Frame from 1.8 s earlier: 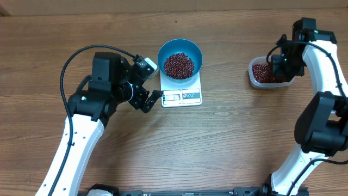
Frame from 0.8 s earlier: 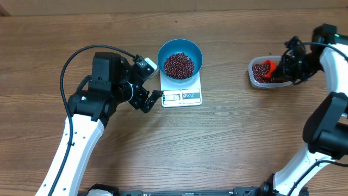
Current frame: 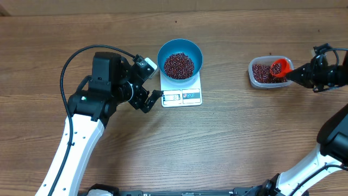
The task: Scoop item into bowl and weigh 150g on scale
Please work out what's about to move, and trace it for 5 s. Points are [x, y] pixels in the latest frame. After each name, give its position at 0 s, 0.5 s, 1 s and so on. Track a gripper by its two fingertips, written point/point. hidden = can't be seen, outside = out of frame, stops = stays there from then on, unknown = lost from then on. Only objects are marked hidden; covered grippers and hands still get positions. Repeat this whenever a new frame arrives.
orange measuring scoop: [281, 69] [258, 62] [235, 55] [212, 53] [192, 52] [187, 47] [187, 42] [186, 41] [186, 42] [186, 44] [184, 44]
robot's right gripper: [287, 76]/[287, 76] [279, 69]/[279, 69] [245, 64]/[245, 64] [216, 61]/[216, 61] [200, 61]/[200, 61] [193, 58]/[193, 58] [194, 54]/[194, 54] stops

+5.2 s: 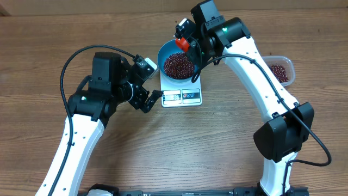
orange measuring scoop: [183, 44] [188, 41] [252, 37] [273, 52] [277, 62] [278, 69] [275, 72] [271, 72] stops
robot's right gripper: [194, 56]/[194, 56] [199, 54]/[199, 54] [261, 45]/[261, 45] [279, 63]/[279, 63] [283, 69]/[283, 69] [283, 74]/[283, 74] [280, 79]/[280, 79] [274, 79]/[274, 79] [272, 79]/[272, 79] stops

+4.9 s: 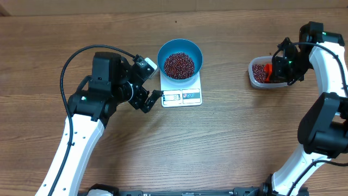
orange measuring scoop: [269, 72] [269, 72] [268, 72] [266, 70] [271, 70] [276, 70] [275, 64] [252, 54] [220, 47] [192, 48] [191, 47]
robot's right gripper: [271, 79]/[271, 79] [270, 80]/[270, 80] [270, 79]/[270, 79] [261, 80]/[261, 80] [267, 78]/[267, 78] [281, 80]/[281, 80] [280, 75]/[280, 75] [259, 64]/[259, 64] [223, 59]/[223, 59] [201, 59]/[201, 59] [197, 59]/[197, 59]

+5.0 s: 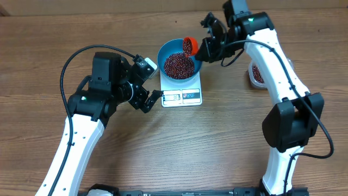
orange measuring scoop: [191, 47] [186, 50] [182, 44] [182, 43] [181, 45] [215, 34] [272, 42] [276, 61] [277, 71] [273, 72] [269, 72]
robot's right gripper: [197, 59]/[197, 59] [194, 62]/[194, 62] [192, 59]/[192, 59] [193, 58]/[193, 58] [194, 59]/[194, 59] [223, 50]/[223, 50] [276, 56]/[276, 56] [285, 74]/[285, 74] [280, 78]/[280, 78] [283, 79]/[283, 79] [277, 82]/[277, 82]

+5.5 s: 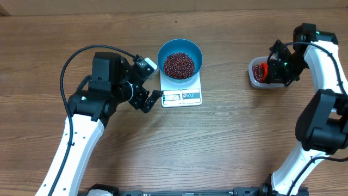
orange measuring scoop: [265, 72] [262, 70] [268, 70] [273, 67] [270, 59] [247, 51] [228, 49] [208, 46] [196, 52] [190, 48] [190, 46]
robot's right gripper: [266, 82]/[266, 82] [262, 80]/[262, 80] [271, 79]/[271, 79] [278, 79]/[278, 79] [277, 71]/[277, 71] [250, 65]/[250, 65] [226, 64]/[226, 64] [213, 57]/[213, 57] [202, 66]/[202, 66] [198, 63]/[198, 63] [200, 61]/[200, 61]

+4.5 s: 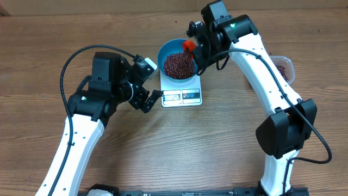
orange measuring scoop: [189, 47] [190, 46] [188, 46] [186, 47] [185, 48] [206, 35] [251, 33] [277, 45] [274, 55] [271, 64] [268, 71]
robot's right gripper: [199, 62]/[199, 62] [200, 61]/[200, 61] [200, 61]/[200, 61] [200, 61]/[200, 61] [197, 62]/[197, 62] [204, 55]/[204, 55] [260, 49]/[260, 49] [280, 59]/[280, 59] [278, 75]/[278, 75] [275, 75]/[275, 75] [272, 79]/[272, 79]

